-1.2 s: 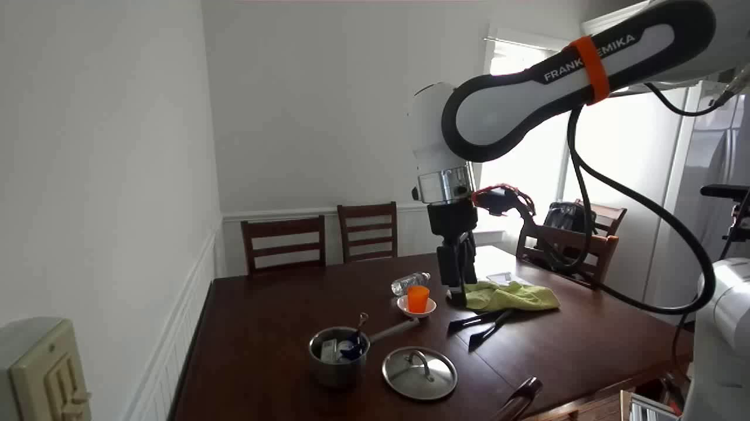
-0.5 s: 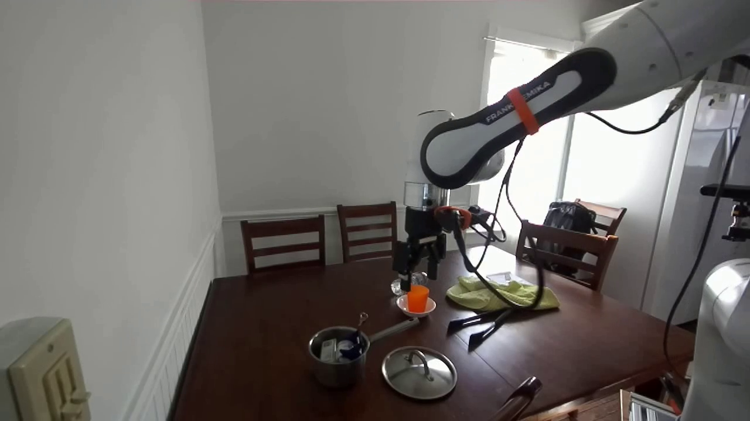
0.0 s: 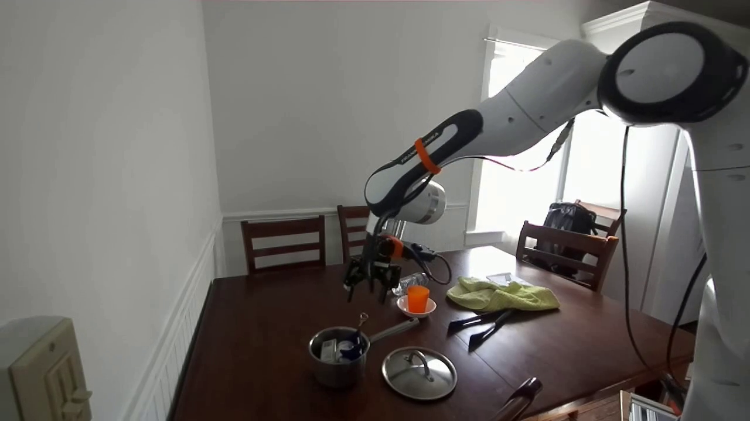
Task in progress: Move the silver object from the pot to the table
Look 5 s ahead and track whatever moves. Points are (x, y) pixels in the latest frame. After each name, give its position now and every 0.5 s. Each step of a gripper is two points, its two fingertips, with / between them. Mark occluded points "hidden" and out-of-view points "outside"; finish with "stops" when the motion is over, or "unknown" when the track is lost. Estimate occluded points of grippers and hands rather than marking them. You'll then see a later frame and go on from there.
silver and blue scoop: (350, 346) (350, 346) (350, 346) (347, 345) (364, 321) (392, 286) (423, 280) (442, 285) (456, 301) (457, 318) (463, 321)
gripper: (381, 302)/(350, 300) (370, 330)/(339, 325) (361, 336)/(342, 333) (353, 337)/(351, 337) (347, 313)/(345, 313) (403, 275)/(400, 275) (425, 273)/(422, 272) (454, 271)/(452, 270) (460, 297)/(458, 296) (455, 311)/(453, 310) (464, 304)/(463, 304)

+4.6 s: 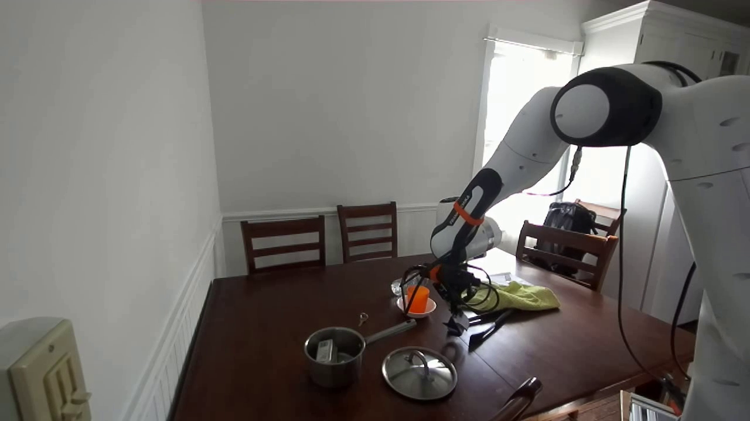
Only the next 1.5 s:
gripper: (456, 312)/(454, 311) (465, 305)/(463, 305) (464, 309)/(458, 308) (453, 295)/(432, 291)

